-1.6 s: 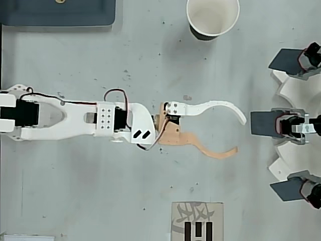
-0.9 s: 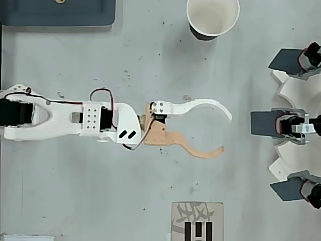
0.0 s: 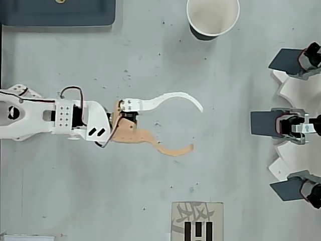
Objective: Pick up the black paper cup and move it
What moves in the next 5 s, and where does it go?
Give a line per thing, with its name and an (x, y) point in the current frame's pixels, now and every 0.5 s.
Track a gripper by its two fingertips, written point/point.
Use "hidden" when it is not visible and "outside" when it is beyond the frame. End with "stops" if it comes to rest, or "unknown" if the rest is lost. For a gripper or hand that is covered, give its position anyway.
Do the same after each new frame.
gripper: (180, 129)/(181, 116) (160, 127)/(161, 112) (150, 103)/(148, 74) (146, 95)/(139, 55) (163, 75)/(153, 33) (181, 58)/(168, 17) (198, 41)/outside (213, 37)/outside (222, 27)/outside (220, 23)/outside (219, 19)/outside

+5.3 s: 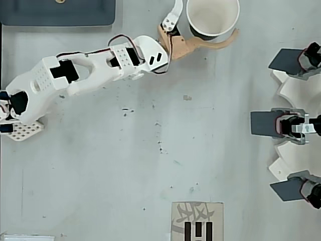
black paper cup with white interior: (212, 15) (212, 15) (215, 18) (214, 19) (205, 24) (193, 29) (181, 41) (171, 59) (165, 78) (160, 97) (163, 108)
gripper: (219, 20)/outside (220, 20)/(212, 2) (220, 20)/(216, 11) (215, 22)/(213, 16) (206, 26)/(203, 20) (195, 32)/(192, 26) (181, 46)/(178, 40) (174, 60)/(172, 54) (165, 79)/(164, 72) (163, 102)/(162, 95) (164, 112)/(164, 105)

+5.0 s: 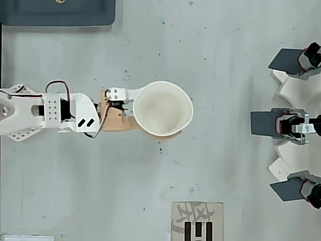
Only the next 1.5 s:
black paper cup with white interior: (163, 108) (189, 114) (201, 118) (214, 121)
gripper: (164, 112)/(164, 105) (191, 117)/(191, 110) (210, 123)/(210, 116) (220, 125)/(221, 118)

